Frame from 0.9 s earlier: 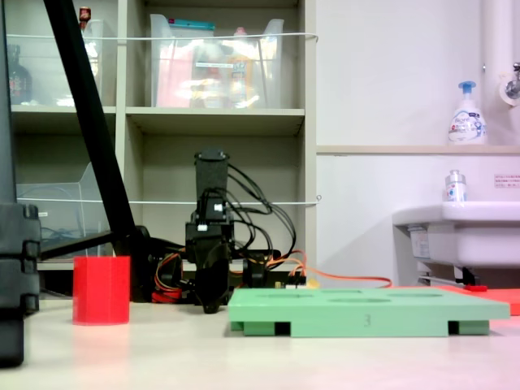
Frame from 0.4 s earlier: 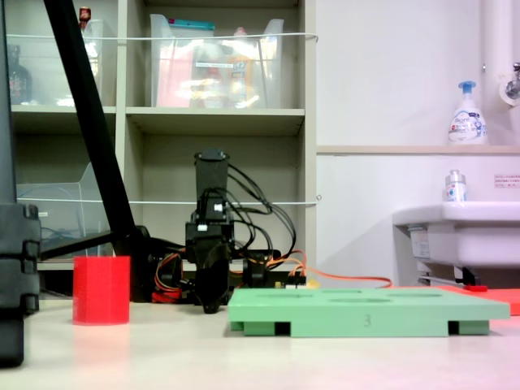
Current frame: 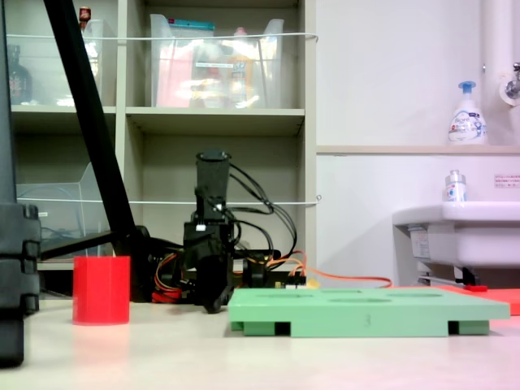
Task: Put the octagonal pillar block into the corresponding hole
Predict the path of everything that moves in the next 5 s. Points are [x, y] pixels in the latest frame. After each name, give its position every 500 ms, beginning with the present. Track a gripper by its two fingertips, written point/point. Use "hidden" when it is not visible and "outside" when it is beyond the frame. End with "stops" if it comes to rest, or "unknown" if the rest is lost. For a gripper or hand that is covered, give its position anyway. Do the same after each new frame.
red octagonal pillar block: [102, 290] [102, 290] [102, 290] [102, 290] [102, 290] [102, 290] [103, 287] [131, 278] [243, 249] [313, 248] [344, 261]
black robot gripper: [210, 310]/[216, 310] [155, 220]/[209, 226] [124, 198]/[179, 206] [86, 210]/[161, 240] [61, 237]/[152, 269] [45, 261]/[138, 290] [67, 271]/[139, 280] [103, 260]/[170, 268] [214, 237]/[283, 239] [282, 239]/[352, 237] [311, 250]/[381, 241]

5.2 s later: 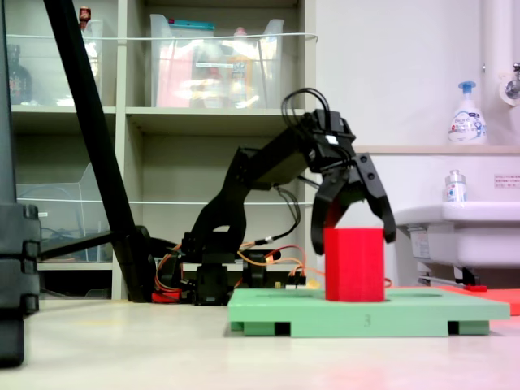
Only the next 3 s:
red octagonal pillar block: [354, 265] [358, 273] [362, 281] [361, 287] [359, 293] stops
black robot gripper: [319, 253]/[390, 241] [323, 260]/[394, 252] [327, 267]/[398, 263] [334, 191]/[377, 188] [342, 93]/[349, 91] [158, 135]/[188, 187] [197, 312]/[202, 311]

